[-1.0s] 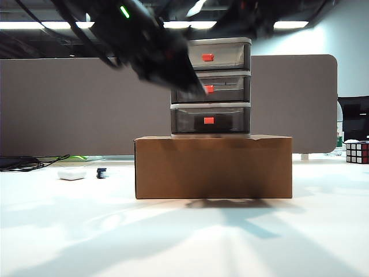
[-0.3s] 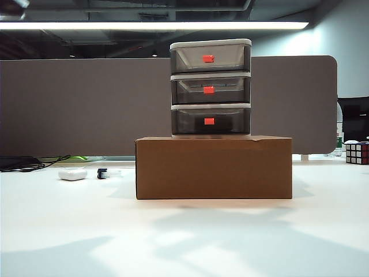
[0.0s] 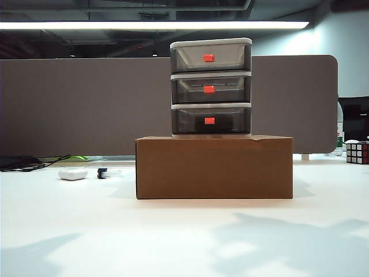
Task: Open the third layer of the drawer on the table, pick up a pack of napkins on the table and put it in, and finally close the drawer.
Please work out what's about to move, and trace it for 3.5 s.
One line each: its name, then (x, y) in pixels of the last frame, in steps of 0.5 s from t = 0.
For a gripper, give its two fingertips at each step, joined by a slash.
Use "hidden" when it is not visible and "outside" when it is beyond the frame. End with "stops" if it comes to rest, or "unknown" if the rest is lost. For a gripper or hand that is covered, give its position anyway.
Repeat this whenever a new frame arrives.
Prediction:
robot's left gripper: outside outside (8, 89)/(9, 89) outside outside outside outside outside
robot's right gripper: (339, 13)/(339, 13) (353, 94)/(353, 94) (353, 119)/(353, 119) (367, 117)/(367, 117) outside outside outside outside

